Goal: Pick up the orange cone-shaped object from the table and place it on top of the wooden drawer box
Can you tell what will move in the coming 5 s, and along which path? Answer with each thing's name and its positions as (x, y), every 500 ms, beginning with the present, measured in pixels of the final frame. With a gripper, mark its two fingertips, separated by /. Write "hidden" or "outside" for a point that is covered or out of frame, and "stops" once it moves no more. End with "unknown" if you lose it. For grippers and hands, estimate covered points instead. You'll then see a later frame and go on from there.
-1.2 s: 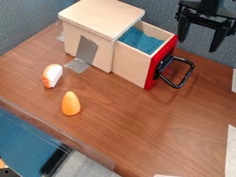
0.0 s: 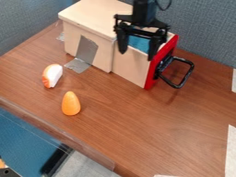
orange cone: (71, 104) (71, 104) (71, 104) (71, 104) (71, 102) (70, 96) (70, 91) (73, 81) (91, 55) (108, 30) (114, 20)
robot gripper: (122, 53)/(150, 60) (92, 64)/(120, 72) (70, 72)/(97, 81) (58, 78)/(85, 87) (55, 84)/(80, 94) (56, 83)/(79, 92) (58, 83)/(77, 90) (63, 78)/(80, 83) (80, 53)/(98, 57) (98, 29)/(116, 31) (104, 20)/(121, 21)

